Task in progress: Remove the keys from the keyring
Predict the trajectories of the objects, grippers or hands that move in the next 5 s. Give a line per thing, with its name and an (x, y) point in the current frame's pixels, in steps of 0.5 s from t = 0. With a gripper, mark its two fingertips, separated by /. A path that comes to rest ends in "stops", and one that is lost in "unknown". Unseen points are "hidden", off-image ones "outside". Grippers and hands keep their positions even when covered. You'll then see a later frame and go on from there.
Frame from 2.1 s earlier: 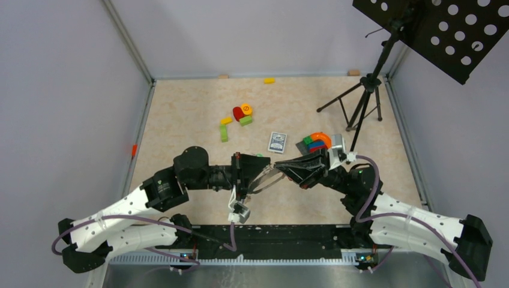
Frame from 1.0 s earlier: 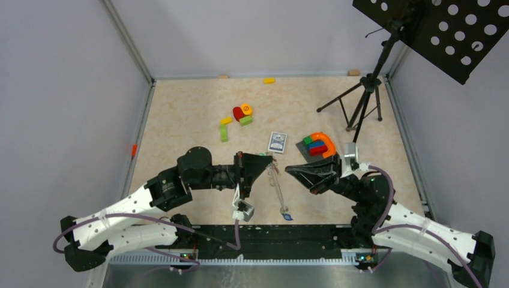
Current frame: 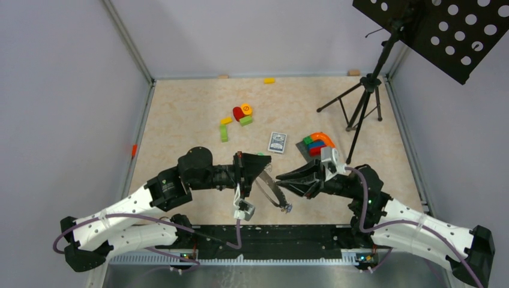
large metal keyring with tagged keys: (272, 189) (266, 181) (270, 189) (272, 189) (271, 190) (276, 186) (282, 185) (276, 186) (270, 188) (268, 188) (274, 193)
robot's right gripper: (276, 180)/(277, 177) (274, 178)/(275, 171) (270, 174)/(272, 162) (267, 174)/(268, 168) (269, 172)/(269, 172) (274, 168)/(274, 168) (277, 164)/(277, 164) (287, 164)/(287, 164) (276, 183)/(276, 183) (278, 174)/(279, 170) (269, 176)/(271, 165)

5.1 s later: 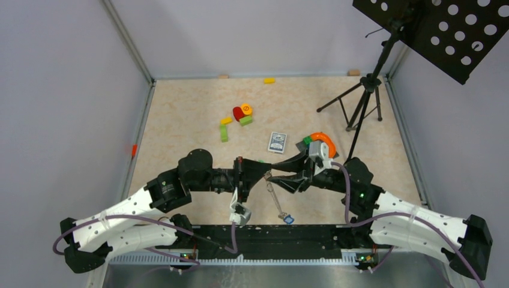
large metal keyring with tagged keys: (275, 195) (274, 193) (275, 187) (278, 184) (275, 186) (270, 190) (270, 190) (273, 191) (274, 190) (275, 188) (275, 186)
robot's right gripper: (268, 176)/(270, 167) (267, 175)/(267, 175) (271, 170)/(271, 170) (275, 163)/(275, 163) (275, 168)/(276, 166) (275, 185)/(275, 183) (275, 179)/(277, 171) (268, 173)/(270, 164) (266, 176)/(266, 173) (266, 175)/(266, 175) (270, 167)/(270, 167)

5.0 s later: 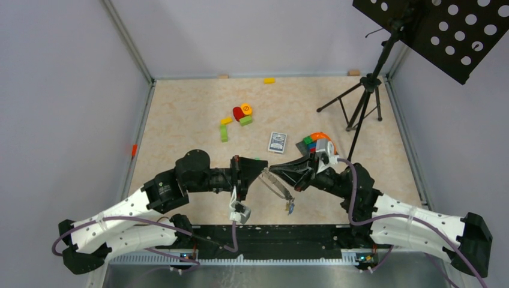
large metal keyring with tagged keys: (275, 185) (275, 185) (271, 191) (271, 192) (272, 190) (274, 188) (267, 192) stops
robot's right gripper: (271, 167)/(271, 167) (272, 164)/(272, 164) (279, 164)/(279, 164) (275, 170)/(276, 169) (269, 190)/(269, 188) (283, 164)/(284, 163) (274, 191)/(274, 189) (270, 179)/(274, 168) (262, 184)/(266, 171) (262, 182)/(264, 173) (262, 179)/(263, 177)

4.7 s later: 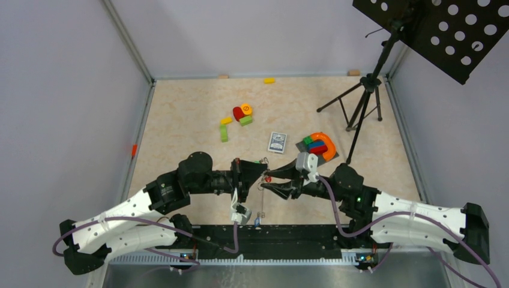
large metal keyring with tagged keys: (262, 189) (270, 190) (272, 191) (271, 189) (273, 186) (271, 184) (267, 181) stops
robot's left gripper: (267, 167)/(267, 167) (267, 168)/(267, 168) (268, 167)/(268, 167) (267, 164)/(267, 164) (266, 161)/(266, 161) stops
robot's right gripper: (261, 183)/(263, 174) (264, 178)/(264, 178) (266, 177)/(266, 177) (267, 173)/(267, 173) (269, 169)/(269, 169) (272, 164)/(272, 164) (273, 161)/(273, 161) (273, 161)/(273, 161) (285, 163)/(285, 163) (278, 171)/(278, 171) (270, 189)/(270, 188)

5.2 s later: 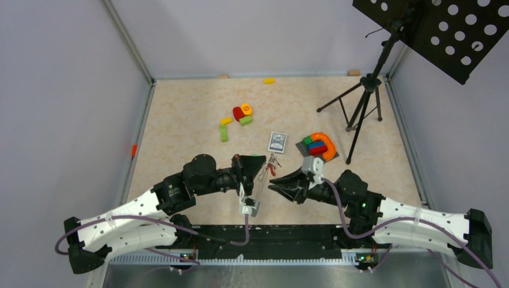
robot's right gripper: (269, 185)/(270, 182) (267, 177)/(271, 168) (263, 179)/(267, 168) (261, 179)/(265, 167) (261, 176)/(264, 168) (263, 171)/(263, 171) (266, 171)/(266, 171) (269, 169)/(269, 169) (269, 169)/(269, 169) (270, 169)/(270, 169) (273, 174)/(273, 174)

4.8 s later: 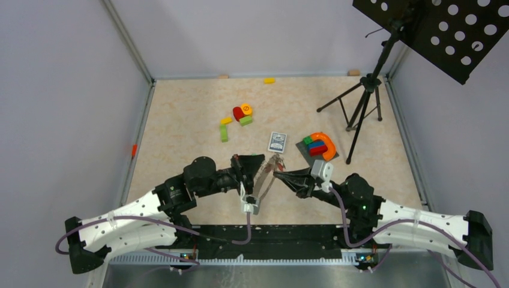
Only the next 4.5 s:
robot's right gripper: (274, 173)/(274, 173) (272, 175)/(272, 175) (267, 181)/(267, 179) (265, 175)/(268, 168) (267, 167)/(269, 161) (264, 169)/(266, 163) (264, 166)/(265, 163) (264, 165)/(264, 165) (264, 163)/(264, 163) (267, 157)/(267, 157)

